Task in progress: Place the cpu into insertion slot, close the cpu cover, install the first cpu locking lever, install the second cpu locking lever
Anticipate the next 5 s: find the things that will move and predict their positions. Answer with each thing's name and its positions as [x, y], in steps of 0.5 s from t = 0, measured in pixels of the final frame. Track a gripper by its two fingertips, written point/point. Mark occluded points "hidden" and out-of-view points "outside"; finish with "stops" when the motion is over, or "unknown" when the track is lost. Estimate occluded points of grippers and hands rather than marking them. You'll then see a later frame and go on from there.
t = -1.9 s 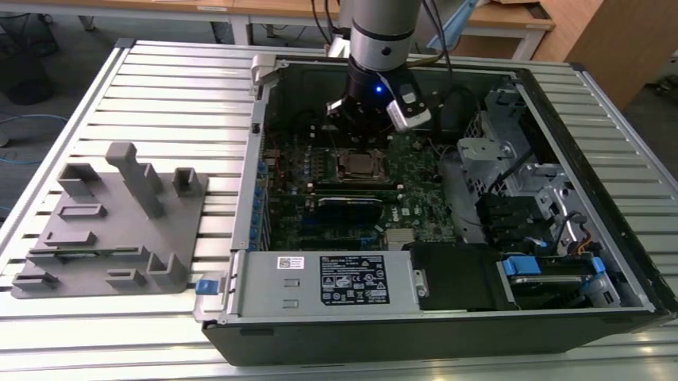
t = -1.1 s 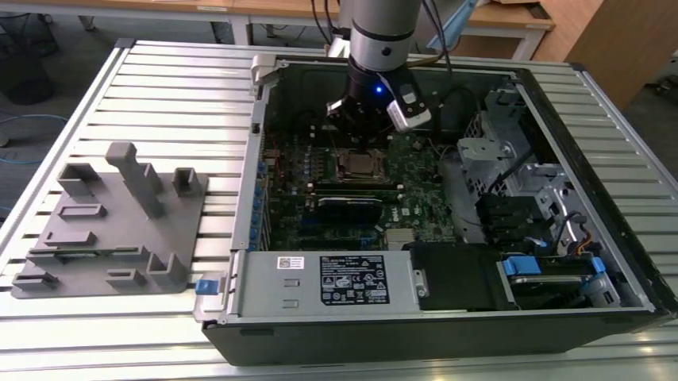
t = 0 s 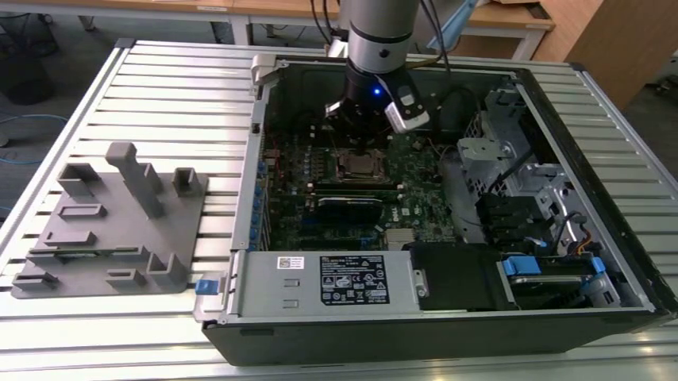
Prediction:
gripper: [358, 162]/[358, 162] [354, 164]/[353, 164] [351, 167]/[351, 167] [347, 168]/[347, 168] [346, 170]/[346, 170] stops

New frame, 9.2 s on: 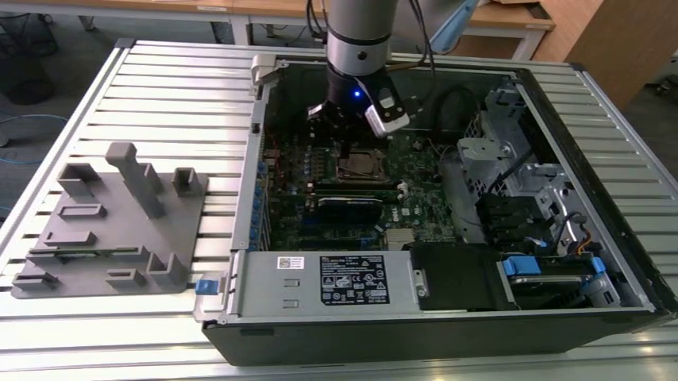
gripper: [345, 165]/[345, 165] [346, 165]/[345, 165] [350, 165]/[350, 165] [354, 165]/[354, 165] [360, 165]/[360, 165] [364, 165]/[364, 165] stops

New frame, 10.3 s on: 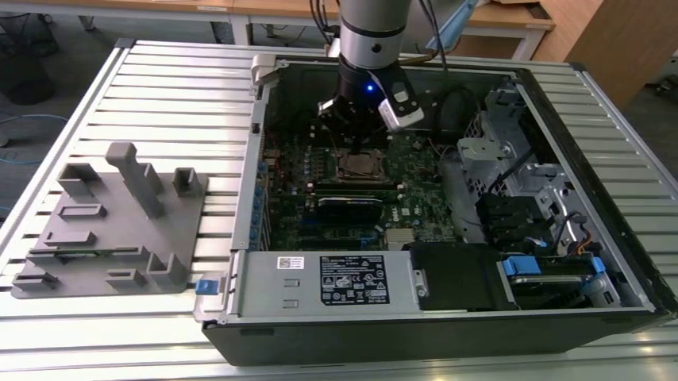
gripper: [355, 162]/[355, 162] [355, 162]/[355, 162] [354, 162]/[354, 162] [351, 162]/[351, 162] [349, 162]/[348, 162] [344, 162]/[344, 162] [338, 162]/[337, 162] [331, 163]/[331, 163] [327, 163]/[326, 163] [324, 162]/[324, 162] [323, 159]/[322, 159]

